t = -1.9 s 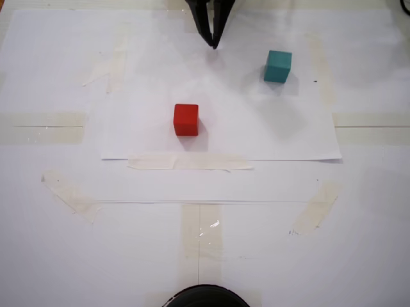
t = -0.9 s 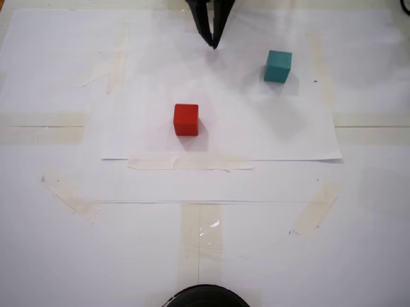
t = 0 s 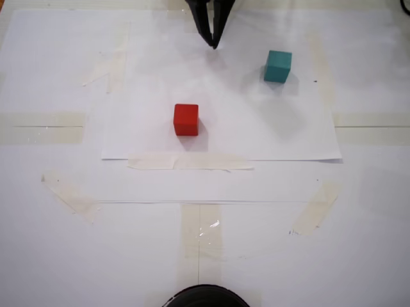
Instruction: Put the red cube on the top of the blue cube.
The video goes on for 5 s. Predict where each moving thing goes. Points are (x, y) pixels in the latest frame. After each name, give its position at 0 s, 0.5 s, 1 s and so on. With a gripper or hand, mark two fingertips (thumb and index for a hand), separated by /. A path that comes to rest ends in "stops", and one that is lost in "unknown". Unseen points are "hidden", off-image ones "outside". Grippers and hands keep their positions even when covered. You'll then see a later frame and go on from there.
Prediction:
black robot gripper: (211, 45)/(215, 48) (209, 29)/(213, 31) (206, 8)/(209, 11) (201, 26)/(205, 29) (197, 44)/(201, 47) (193, 66)/(198, 69) (189, 95)/(196, 97) (168, 98)/(197, 101) (146, 102)/(198, 105) (161, 116)/(204, 115) (160, 123)/(203, 123)

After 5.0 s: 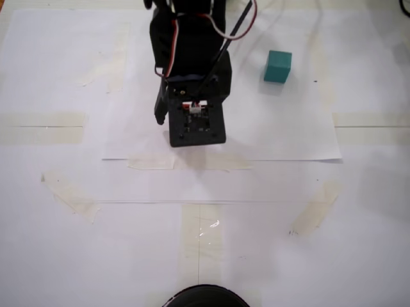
red cube: (186, 120) (189, 110) (192, 100) (199, 84) (225, 45) (250, 6) (264, 21) (278, 36) (289, 48) (288, 51) (282, 53)
black robot gripper: (160, 123)/(203, 123) (167, 115)/(204, 114) (175, 107)/(205, 105) (185, 92)/(211, 91) (209, 53)/(237, 51) (233, 14)/(263, 11) (247, 30)/(277, 26) (261, 46)/(291, 41) (272, 59)/(302, 53) (271, 63)/(301, 56) (256, 63)/(297, 58)

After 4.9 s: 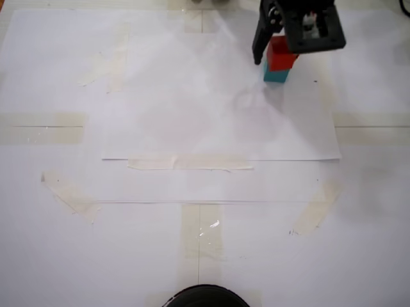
red cube: (282, 53) (282, 53) (282, 53) (282, 53) (282, 53) (301, 41) (325, 26) (302, 45) (232, 97) (257, 84) (281, 72)
blue cube: (277, 67) (277, 67) (277, 67) (277, 67) (277, 67) (277, 67) (277, 67) (247, 75) (185, 95) (179, 100) (173, 106)
black robot gripper: (258, 63)/(296, 58) (252, 58)/(301, 56) outside outside outside outside outside (201, 24)/(205, 28) (202, 30)/(206, 34) stops
human hand: outside outside outside outside outside outside outside (318, 42)/(287, 52) (242, 101)/(211, 107) outside outside

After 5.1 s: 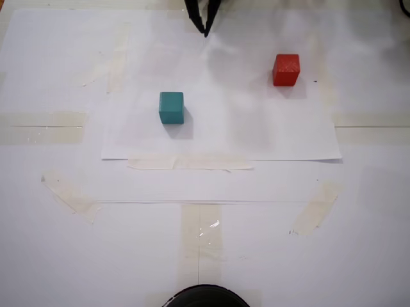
black robot gripper: (202, 33)/(206, 36) (203, 40)/(207, 43) outside outside outside (298, 19)/(302, 21) (295, 48)/(301, 50) (283, 59)/(303, 58) (271, 69)/(305, 65) (262, 78)/(306, 72) (259, 81)/(301, 76)

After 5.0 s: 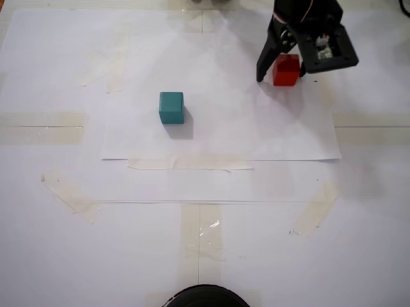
red cube: (286, 70) (283, 70) (274, 58) (243, 37) (203, 45) (185, 65) (167, 84) (168, 92) (170, 94) stops
black robot gripper: (259, 81)/(301, 76) (268, 83)/(295, 79) (260, 70)/(287, 66) (227, 47)/(256, 45) (187, 56)/(217, 54) (170, 74)/(199, 73) (153, 91)/(181, 91) (153, 100)/(181, 99) (151, 104)/(185, 102) (131, 101)/(194, 97) (134, 72)/(210, 77)

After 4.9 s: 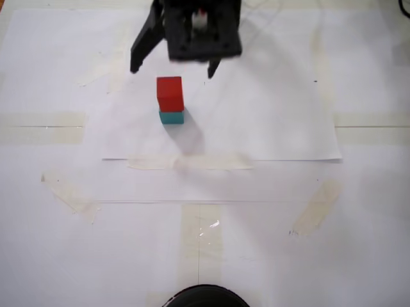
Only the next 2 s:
black robot gripper: (134, 72)/(210, 77) outside (221, 3)/(227, 6) (217, 33)/(220, 36) (216, 45)/(219, 48)

